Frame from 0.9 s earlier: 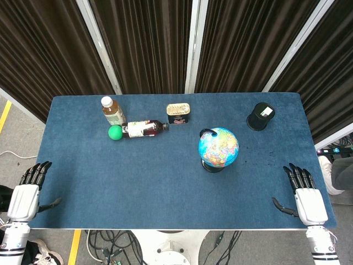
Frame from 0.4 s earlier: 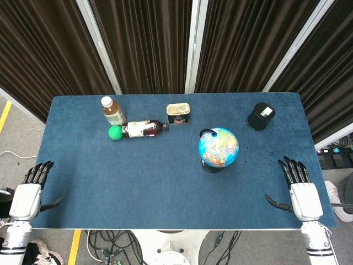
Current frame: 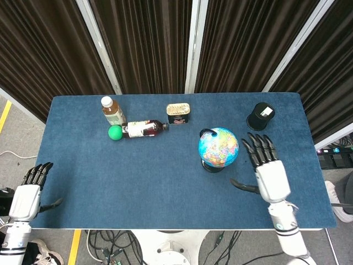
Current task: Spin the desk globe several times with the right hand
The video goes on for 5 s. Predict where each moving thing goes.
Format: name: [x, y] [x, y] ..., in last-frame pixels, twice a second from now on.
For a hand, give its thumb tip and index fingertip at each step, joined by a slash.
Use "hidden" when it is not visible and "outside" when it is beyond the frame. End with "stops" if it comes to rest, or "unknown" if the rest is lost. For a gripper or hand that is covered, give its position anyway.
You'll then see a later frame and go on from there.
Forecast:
right hand: [231, 179]/[242, 140] [202, 162]/[218, 126] [213, 161]/[223, 123] [223, 158]/[236, 120] [236, 152]/[252, 114] [228, 163]/[241, 124] [219, 168]/[230, 128] [222, 161]/[233, 121] [231, 155]/[246, 116] [240, 152]/[257, 113] [236, 157]/[250, 118]

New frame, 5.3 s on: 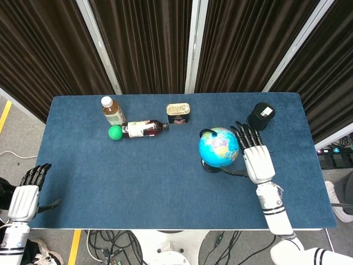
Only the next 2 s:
right hand: [221, 167]/[231, 126] [222, 161]/[233, 122] [234, 157]/[248, 118] [245, 147]/[262, 110] [261, 172]/[275, 136]

